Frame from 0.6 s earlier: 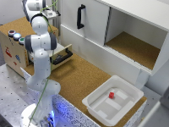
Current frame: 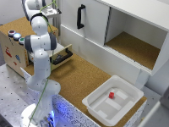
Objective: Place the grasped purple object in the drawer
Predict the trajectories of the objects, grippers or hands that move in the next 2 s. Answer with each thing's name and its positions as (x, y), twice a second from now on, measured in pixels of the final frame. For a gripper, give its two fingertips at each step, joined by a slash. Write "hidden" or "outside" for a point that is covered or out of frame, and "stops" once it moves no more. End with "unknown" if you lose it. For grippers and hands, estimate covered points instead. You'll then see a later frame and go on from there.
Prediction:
gripper: (46, 25)/(43, 26) (49, 31)/(45, 31) (51, 37)/(48, 38) (52, 43)/(49, 44) (53, 45)/(50, 46)

